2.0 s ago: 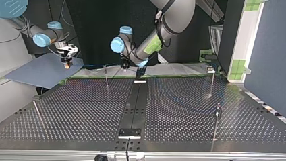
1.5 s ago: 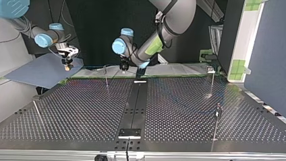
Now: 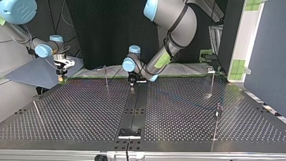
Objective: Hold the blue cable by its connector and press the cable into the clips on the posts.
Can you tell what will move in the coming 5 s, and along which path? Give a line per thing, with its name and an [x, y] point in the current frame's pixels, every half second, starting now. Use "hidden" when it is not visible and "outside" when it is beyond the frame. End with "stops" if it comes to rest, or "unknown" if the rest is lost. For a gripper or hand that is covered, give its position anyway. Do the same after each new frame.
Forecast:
blue cable: [153, 89] [154, 89] [154, 88] [154, 87] [154, 85] [155, 83] stops
robot's left gripper: [132, 85] [134, 84] [136, 82] [137, 82] [128, 73] [126, 71] [114, 64] [112, 64] [107, 63] stops
robot's right gripper: [64, 78] [69, 78] [68, 83] [67, 84] [68, 83] [69, 83] [70, 83] stops

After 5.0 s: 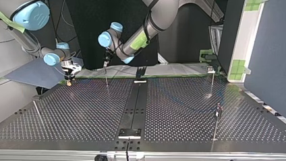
robot's left gripper: [107, 64] [105, 61] [103, 60] [108, 62] [112, 60] [116, 56] [114, 54] [117, 51] [122, 46] [132, 39] [141, 33]
robot's right gripper: [72, 82] [72, 82] [72, 82] [73, 82] [73, 82] [74, 81] [76, 81] stops

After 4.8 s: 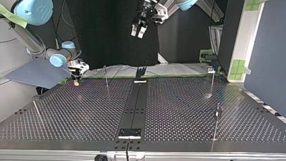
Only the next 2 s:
robot's left gripper: [137, 36] [147, 28] [151, 23] stops

